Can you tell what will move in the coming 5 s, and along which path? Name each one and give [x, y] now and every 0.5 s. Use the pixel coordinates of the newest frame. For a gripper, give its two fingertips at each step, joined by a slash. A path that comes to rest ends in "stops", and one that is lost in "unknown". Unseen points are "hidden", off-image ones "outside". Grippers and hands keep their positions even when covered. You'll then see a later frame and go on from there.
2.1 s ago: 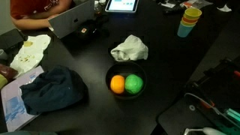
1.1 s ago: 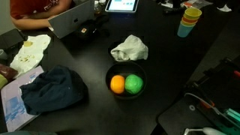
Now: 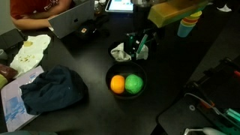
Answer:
orange fruit: [118, 84] [118, 84] [118, 84] [118, 84] [118, 84] [110, 81] [121, 71] [123, 60] [130, 41] [140, 20] [150, 15]
green fruit: [134, 84] [134, 84] [134, 83] [134, 83] [134, 84] [125, 83] [119, 82] [112, 69] [119, 48] [129, 27] [140, 21]
black bowl: [126, 80] [126, 80] [126, 80] [126, 80] [126, 80] [118, 78] [119, 77] [119, 67] [126, 46] [136, 24] [146, 18]
black bowl: [126, 82] [126, 82] [126, 82] [126, 82] [126, 82] [118, 80] [119, 79] [119, 69] [126, 49] [136, 27] [146, 21]
gripper: [152, 51]/[133, 60] [144, 63]/[128, 72] [141, 66]/[127, 77] [139, 63]/[126, 73] [136, 64]/[127, 71] [131, 66]/[129, 67] [133, 66]/[132, 67] [134, 56]/[133, 57] [140, 34]/[139, 34] [154, 15]/[153, 15] [166, 8]/[165, 8]

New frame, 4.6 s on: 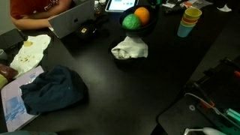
orange fruit: [142, 16] [152, 15] [152, 13] [148, 12] [138, 19] [128, 20] [122, 16] [121, 21] [119, 25] [115, 21] [115, 23]
green fruit: [131, 23] [142, 20] [143, 21] [141, 22] [135, 32] [131, 32] [128, 28] [128, 31] [128, 33] [126, 29] [126, 31]
black bowl: [138, 19] [149, 18] [149, 18] [147, 17] [140, 24] [133, 23] [128, 19] [127, 22] [126, 25] [124, 21] [123, 21]
black bowl: [138, 22] [149, 21] [149, 20] [147, 19] [140, 25] [133, 24] [128, 20] [127, 23] [127, 26] hidden hidden
gripper: [157, 11]/[156, 11] [168, 10]/[167, 10] [171, 13]/[170, 13] [163, 6]/[162, 6] [152, 10]/[151, 11] [141, 4]/[140, 6] outside/[134, 1] outside [133, 6]/[133, 8] outside/[131, 1] [134, 5]/[133, 7]

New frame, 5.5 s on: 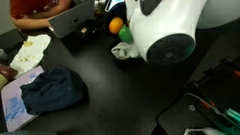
orange fruit: [116, 26] [120, 34] [98, 45] [84, 45] stops
green fruit: [127, 33] [131, 43] [129, 42] stops
black bowl: [123, 21] [121, 16] [124, 13] [133, 9] [151, 16] [158, 27] [158, 31] [157, 31] [159, 29] [158, 31] [160, 32]
black bowl: hidden hidden hidden hidden hidden [158, 28] [158, 32] [157, 32] [159, 31] [158, 33] [160, 33]
gripper: [133, 5]/[132, 7] outside outside outside outside/[162, 0] [170, 13]/[169, 14] [171, 23]/[169, 24] [171, 24]/[170, 24] [175, 25]/[174, 25] [174, 28]/[173, 28] [179, 28]/[169, 30]

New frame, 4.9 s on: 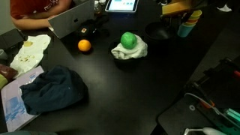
black bowl: [160, 31] [159, 32] [159, 32] [159, 32] [159, 32] [158, 32] [154, 31] [154, 30] [154, 30] [153, 30] [152, 32]
black bowl: [160, 33] [159, 33] [159, 33] [159, 33] [159, 33] [157, 33] [154, 33] [154, 32] [154, 32] [153, 32] [151, 34]
gripper: [178, 29]/[170, 30] [182, 26]/[164, 28] [183, 26]/[164, 29] [180, 33]/[162, 35] [178, 35]/[161, 34] [174, 36]/[165, 34] [170, 34]/[167, 34] [175, 35]/[162, 34] [173, 35]/[163, 35] [168, 32]/[167, 32] [167, 30]/[166, 30]

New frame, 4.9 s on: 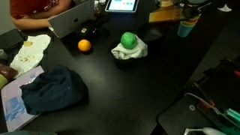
black bowl: [152, 31] [151, 29] [153, 20] [156, 18] [160, 26] [169, 38] [170, 53] [157, 60] [151, 62] stops
gripper: [168, 30]/[167, 30] [167, 23]/[166, 23] [170, 14]/[169, 15] [173, 7]/[172, 8] [173, 15]/[172, 15] [184, 22]/[183, 23] [181, 41]/[181, 42] [169, 51]/[168, 51] [163, 50]/[161, 51] [169, 34]/[160, 40] [178, 9]/[163, 18]

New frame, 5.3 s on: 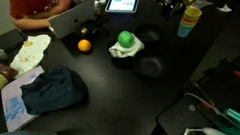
stack of yellow and orange cups: [190, 19] [190, 19] [190, 19] [190, 19] [190, 19] [190, 19] [194, 20] [189, 17] [183, 12] [176, 9] [161, 18]
blue cup: [186, 29] [186, 29] [186, 29] [186, 29] [186, 29] [186, 29] [190, 30] [191, 31] [192, 32] stops
gripper: [183, 10]/[167, 20] [188, 4]/[172, 13] [194, 7]/[177, 14] [194, 16]/[177, 22] [192, 19]/[176, 24] [187, 21]/[180, 23] [187, 25]/[186, 26] [185, 24]/[183, 24] [179, 11]/[178, 12] [169, 9]/[167, 10] [154, 20]/[153, 21]

